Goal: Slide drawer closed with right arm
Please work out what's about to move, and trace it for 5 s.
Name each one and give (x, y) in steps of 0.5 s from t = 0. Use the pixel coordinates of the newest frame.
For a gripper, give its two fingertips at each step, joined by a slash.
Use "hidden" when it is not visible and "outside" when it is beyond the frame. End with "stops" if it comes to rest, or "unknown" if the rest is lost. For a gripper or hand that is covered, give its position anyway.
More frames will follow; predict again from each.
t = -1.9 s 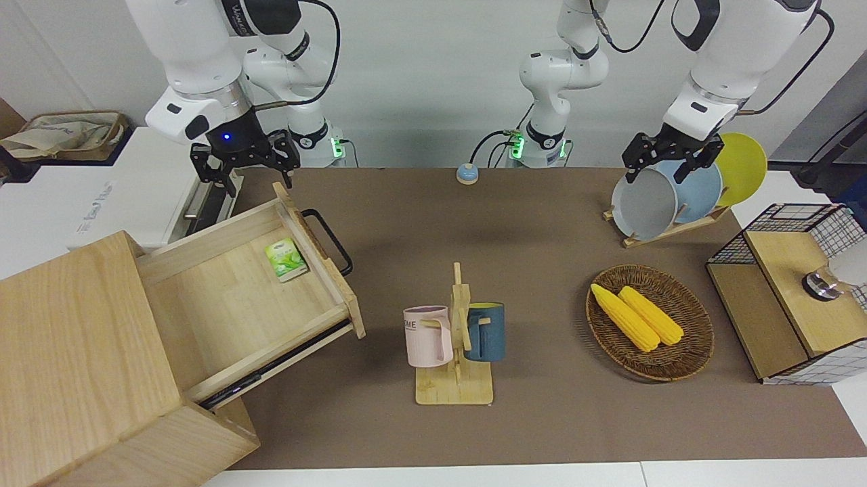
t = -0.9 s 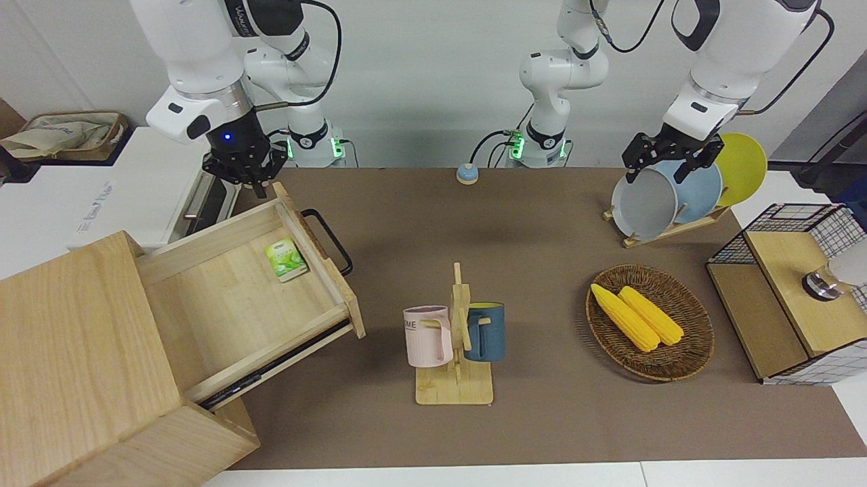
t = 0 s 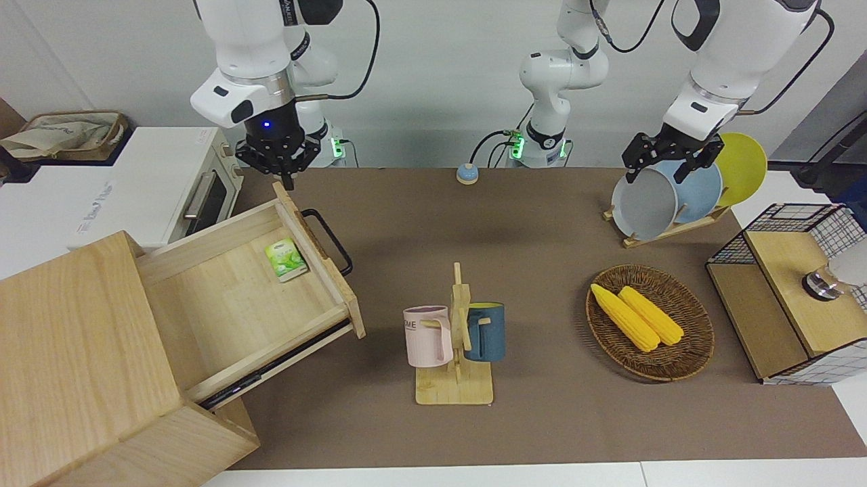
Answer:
wooden drawer with black handle: (248, 296) (248, 296) (248, 296) (248, 296) (248, 296) (246, 297) (244, 298) (188, 326) (163, 338) (138, 351) (111, 364)
small green box: (286, 260) (286, 260) (286, 260) (286, 260) (286, 260) (284, 260) (282, 261) (227, 287) (202, 299) (174, 311) hidden
left gripper: (287, 188)/(291, 188) (343, 177)/(348, 177) (354, 176)/(359, 176) (370, 224)/(375, 222) (367, 250)/(373, 249) (356, 258)/(361, 256) (344, 266)/(349, 264) (290, 293)/(295, 290) (265, 301)/(271, 298) (243, 305)/(248, 303) (218, 313)/(224, 311)

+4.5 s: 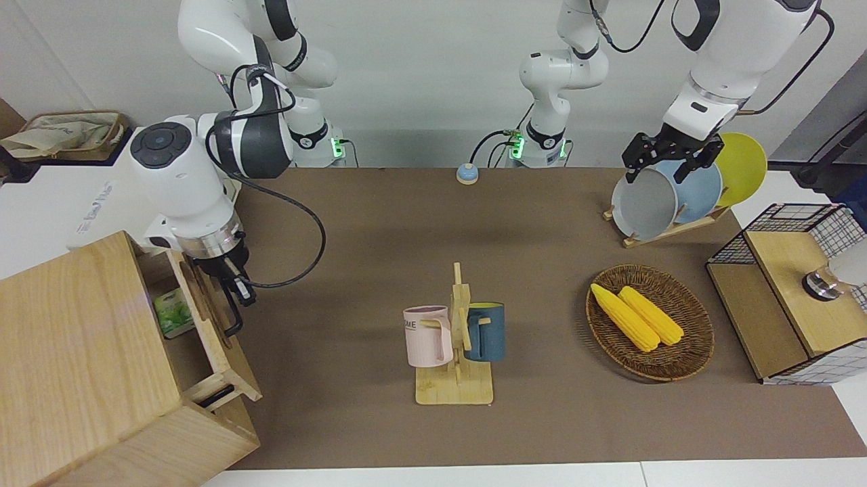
wooden drawer with black handle: (135, 352) (111, 364) (104, 368) stops
left gripper: (241, 306)/(247, 303) (218, 313)/(223, 311) (217, 314)/(222, 313) (259, 284)/(264, 283) (301, 254)/(306, 254) (335, 226)/(341, 226) (331, 210)/(336, 210) (310, 205)/(324, 206) (271, 207)/(306, 209) (233, 207)/(286, 211) (235, 206)/(288, 209)

